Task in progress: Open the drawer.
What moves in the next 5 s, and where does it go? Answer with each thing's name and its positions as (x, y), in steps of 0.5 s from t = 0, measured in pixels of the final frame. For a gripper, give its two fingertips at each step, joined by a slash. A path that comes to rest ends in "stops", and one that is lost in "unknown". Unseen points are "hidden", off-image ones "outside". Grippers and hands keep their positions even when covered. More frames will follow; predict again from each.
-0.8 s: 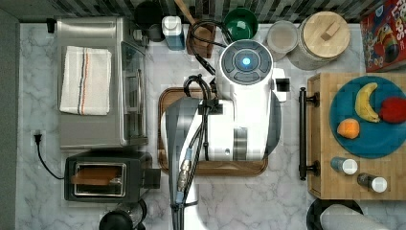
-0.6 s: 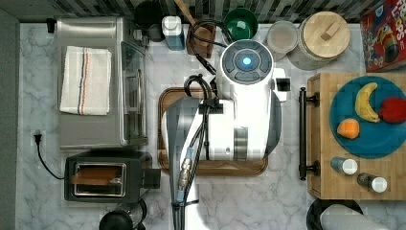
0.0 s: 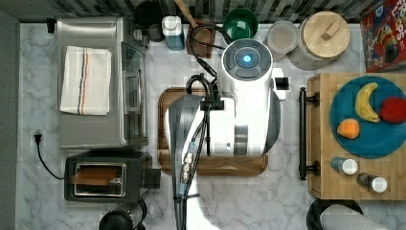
gripper: (248, 117)/(223, 97) (255, 113)/(224, 104) (276, 116)/(246, 114) (308, 123)/(278, 122) (325, 120)/(294, 119) (323, 119)/(294, 119) (316, 123)/(289, 124) (311, 129)/(285, 129) (306, 133)/(281, 132) (307, 134)/(281, 130) (305, 133)/(280, 126)

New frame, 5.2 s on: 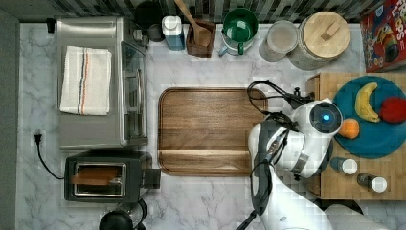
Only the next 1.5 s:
wooden drawer with black handle: (349, 135) (314, 135) (287, 135) (288, 135)
gripper: (300, 132)/(275, 124) (265, 119)/(241, 114) (239, 119)/(214, 115) (239, 129)/(216, 121)

